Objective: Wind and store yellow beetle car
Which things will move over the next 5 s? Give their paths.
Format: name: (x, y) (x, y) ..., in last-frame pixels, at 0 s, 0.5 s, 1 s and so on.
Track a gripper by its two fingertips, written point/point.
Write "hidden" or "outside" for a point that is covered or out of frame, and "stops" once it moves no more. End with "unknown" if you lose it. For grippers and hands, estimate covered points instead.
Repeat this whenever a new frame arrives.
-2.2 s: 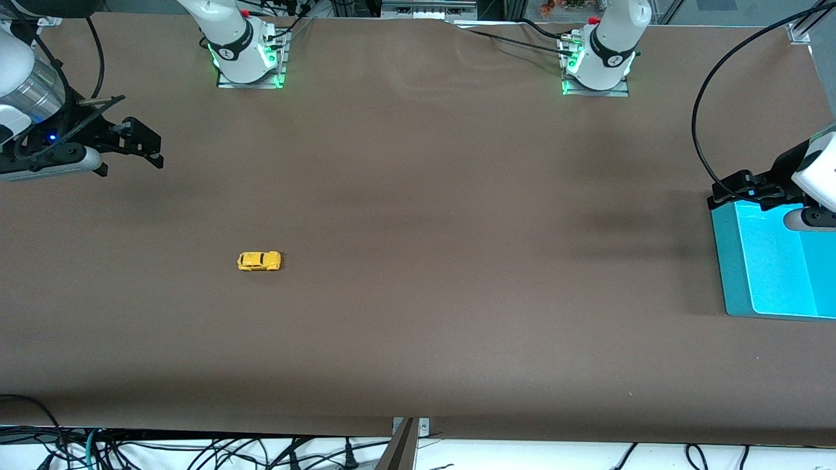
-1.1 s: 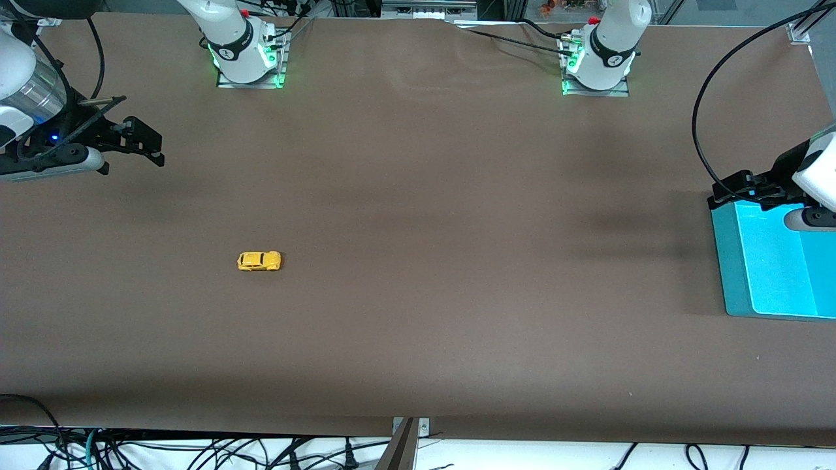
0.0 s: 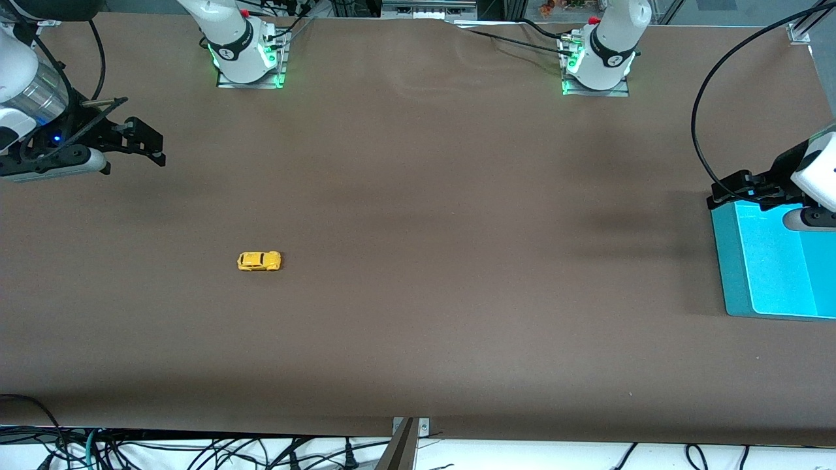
yellow beetle toy car: (259, 261) (259, 261) (259, 261) (259, 261) (259, 261) (259, 261) (259, 261) (259, 262) (260, 262) (249, 262) (229, 263)
robot's right gripper: (110, 170)/(161, 162) (111, 170)/(162, 162) (137, 177)/(184, 168) (172, 212)/(211, 194) (225, 252)/(249, 221) (248, 266)/(259, 232) (252, 276)/(258, 243) (251, 275)/(256, 249) (254, 270)/(256, 255) (251, 270)/(254, 255) (224, 272)/(226, 257)

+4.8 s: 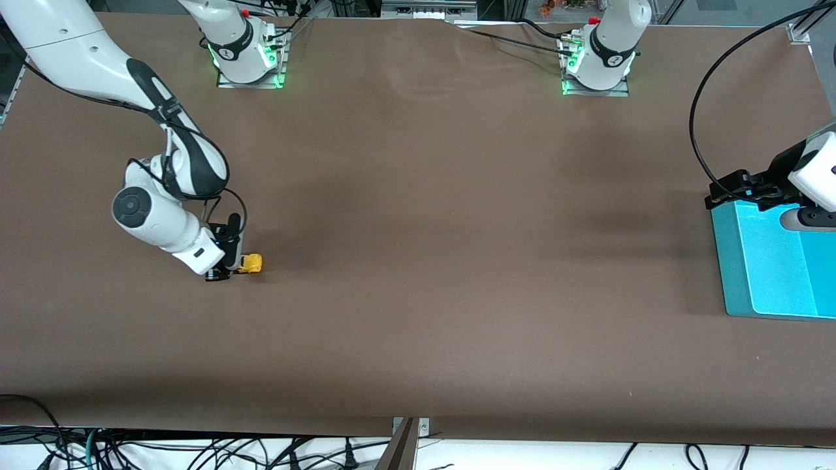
yellow beetle toy car: (240, 262) (207, 263) (185, 264) (199, 263) (296, 277) (460, 304) (595, 322) (687, 333) (710, 335) (721, 336) (721, 336)
robot's left gripper: (709, 204)/(757, 206) (709, 204)/(757, 206) (709, 204)/(757, 206) (709, 204)/(756, 206) (709, 204)/(756, 206) (709, 204)/(757, 206) (706, 204)/(754, 207) (695, 200)/(733, 226) (711, 225)/(728, 263) (720, 265)/(733, 303) (714, 295)/(723, 331)
robot's right gripper: (235, 272)/(237, 256) (201, 273)/(204, 257) (176, 272)/(179, 257) (179, 272)/(183, 246) (178, 276)/(184, 244) (177, 282)/(184, 249) (155, 275)/(173, 238) (157, 256)/(186, 221) (145, 249)/(184, 219) (170, 220)/(215, 205) (166, 217)/(213, 205)

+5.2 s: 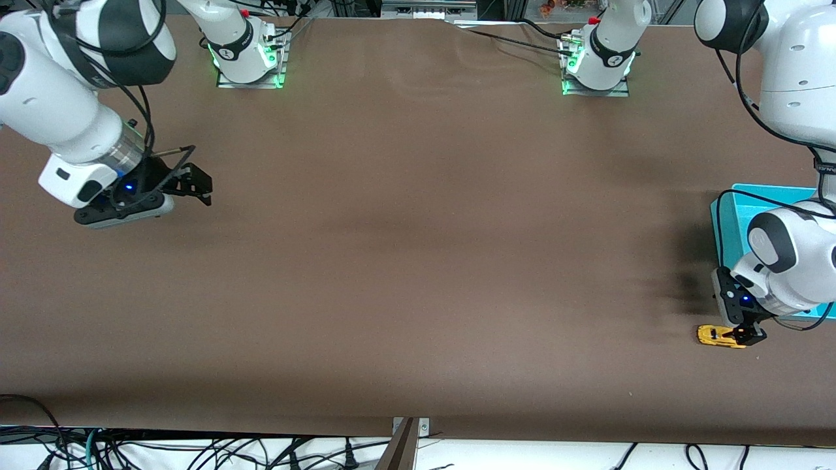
yellow beetle toy car: (721, 336) (721, 336) (721, 336) (721, 336) (721, 336) (717, 336) (725, 321) (741, 300) (758, 279) (771, 261) (768, 257)
robot's left gripper: (717, 299)/(726, 335) (722, 306)/(732, 342) (719, 312)/(730, 348) (710, 314)/(723, 349) (712, 325)/(720, 343) (710, 325)/(718, 343) (710, 314)/(717, 334) (780, 275)/(785, 296) (788, 258)/(790, 278) (768, 252)/(770, 270) (757, 240)/(760, 257)
robot's right gripper: (159, 212)/(206, 202) (133, 193)/(182, 185) (137, 194)/(185, 186) (139, 195)/(187, 186) (139, 195)/(187, 186) (141, 195)/(188, 186) (116, 175)/(166, 168) (94, 163)/(146, 158) stops

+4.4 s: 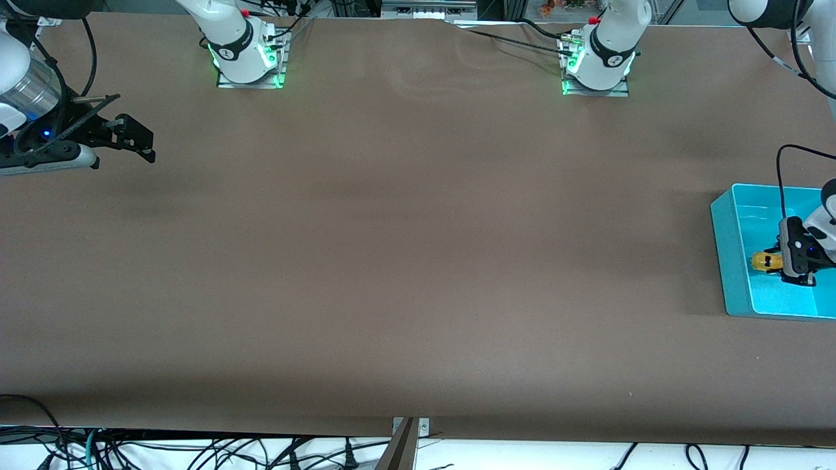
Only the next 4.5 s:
robot's left gripper: (769, 254)/(771, 272) (759, 240)/(762, 258) (750, 239)/(753, 256) (761, 224)/(770, 258) (741, 219)/(760, 254) (689, 215)/(719, 245) (656, 208)/(698, 223) (689, 198)/(736, 205) (691, 175)/(738, 178) (692, 172)/(741, 176)

